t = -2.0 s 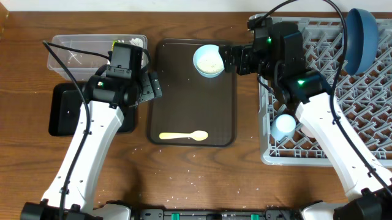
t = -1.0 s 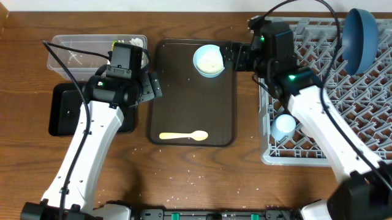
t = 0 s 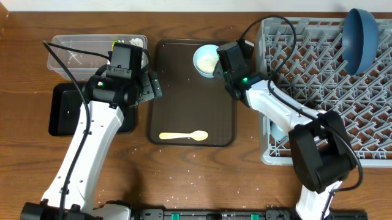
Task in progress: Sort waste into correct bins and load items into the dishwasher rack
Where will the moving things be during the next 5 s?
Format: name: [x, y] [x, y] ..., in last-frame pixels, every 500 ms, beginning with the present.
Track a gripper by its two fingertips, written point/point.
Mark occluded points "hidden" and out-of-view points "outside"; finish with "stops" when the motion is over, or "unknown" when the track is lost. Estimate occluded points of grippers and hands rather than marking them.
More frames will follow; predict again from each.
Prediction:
light blue bowl: [209, 61] [207, 60] [206, 59] [206, 58] [210, 61] [206, 69] [205, 77] [206, 81] stops
white rice: [209, 63] [208, 62] [206, 62] [206, 61] [210, 64] [206, 71] [204, 79] [206, 83] [206, 82] hidden hidden
robot's left gripper: [122, 94]/[153, 85] [122, 94]/[153, 85] [122, 94]/[153, 85] [122, 94]/[153, 85] [122, 94]/[153, 85] [122, 94]/[153, 85] [122, 94]/[153, 85] [122, 94]/[153, 85] [127, 91]/[157, 82] [190, 85]/[216, 98] [210, 92]/[227, 109]
robot's right gripper: [221, 62]/[233, 67] [224, 68]/[231, 72] [216, 60]/[229, 65] [214, 66]/[226, 70] [208, 71]/[219, 75] [205, 79]/[217, 83] [207, 91]/[220, 93] [205, 89]/[221, 89] [288, 55]/[313, 64] [317, 67]/[344, 80] [316, 70]/[344, 82]

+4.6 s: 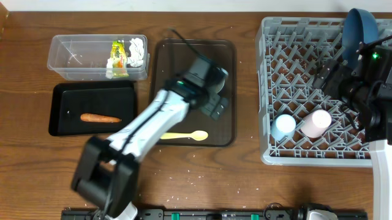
light blue bowl: [207, 81] [206, 81] [205, 82] [203, 84] [174, 77] [124, 91] [120, 93] [109, 93] [105, 95] [102, 92] [118, 88]
white rice: hidden [206, 82] [205, 84] [203, 86] [175, 78] [123, 94] hidden [104, 110] [104, 110] [103, 108] [102, 106]
robot's left gripper: [198, 91]/[221, 107] [210, 91]/[227, 108] [214, 88]/[224, 98] [215, 93]/[218, 95] [194, 80]/[195, 81] [130, 84]/[131, 83] [123, 84]/[124, 84] [101, 81]/[100, 81] [96, 81]/[95, 81] [93, 78]/[93, 78] [110, 74]/[110, 73]

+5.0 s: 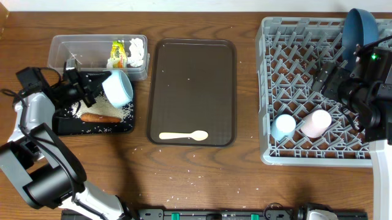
light blue bowl: [118, 88] [142, 81] [182, 88] [195, 99] [195, 100] [195, 100] [194, 100] hidden hidden [328, 41] [310, 43]
robot's left gripper: [110, 74]/[110, 73] [122, 69]/[122, 68] [201, 88]/[201, 87] [202, 96]/[210, 98] [149, 77]/[171, 74] [105, 80]/[133, 68] stops
robot's right gripper: [315, 71]/[344, 84] [314, 69]/[343, 81] [297, 66]/[326, 74] [273, 69]/[301, 74] [240, 61]/[266, 63] [201, 90]/[215, 91] [209, 95]/[209, 95] [253, 52]/[253, 52] [340, 31]/[340, 31] [338, 39]/[338, 39] [314, 43]/[314, 43]

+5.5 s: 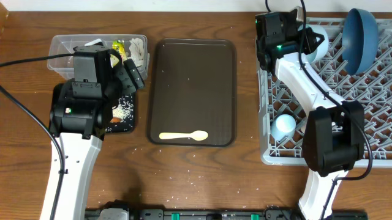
light blue bowl: [314, 43] [325, 55] [319, 54] [309, 54] [302, 54] [304, 56] [300, 54] [302, 54] [302, 53] [318, 38] [326, 40]
robot's right gripper: [323, 38]/[323, 38] [328, 43]/[328, 43] [310, 51]/[330, 44] [292, 49]/[317, 53] [303, 68]/[317, 76] [311, 72]/[311, 72] [311, 61]/[330, 72] [305, 68]/[315, 74] [319, 62]/[319, 62] [343, 42]/[343, 42] [339, 40]/[339, 40]

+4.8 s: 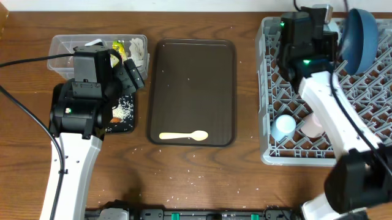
light blue bowl: [328, 35] [323, 48] [315, 50] [307, 57] [300, 64] hidden [292, 70] stops
yellow spoon: [184, 136] [184, 136] [184, 136] [184, 136] [184, 136] [184, 136] [184, 136] [182, 136] [186, 129] [224, 95] [262, 61]
robot's right gripper: [337, 37]/[337, 37] [331, 45]/[331, 45] [325, 46]/[325, 46] [303, 53]/[315, 47] [293, 49]/[321, 37] [224, 74]/[249, 54] [202, 117]/[219, 114] [194, 133]/[207, 135] [199, 135]/[199, 135] [217, 96]/[217, 96] [285, 74]/[285, 74]

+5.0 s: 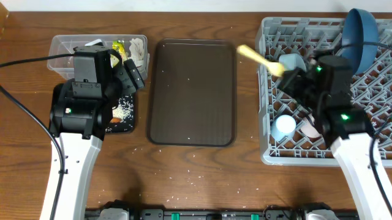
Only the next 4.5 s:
yellow spoon: [262, 61] [292, 71] [270, 88] stops
robot's right gripper: [285, 74]/[285, 74] [305, 83]/[305, 83] [277, 75]/[294, 84] [265, 80]/[295, 86] [304, 116]/[343, 124] [321, 117]/[358, 129] [300, 121]/[333, 127] [293, 123]/[327, 126] stops

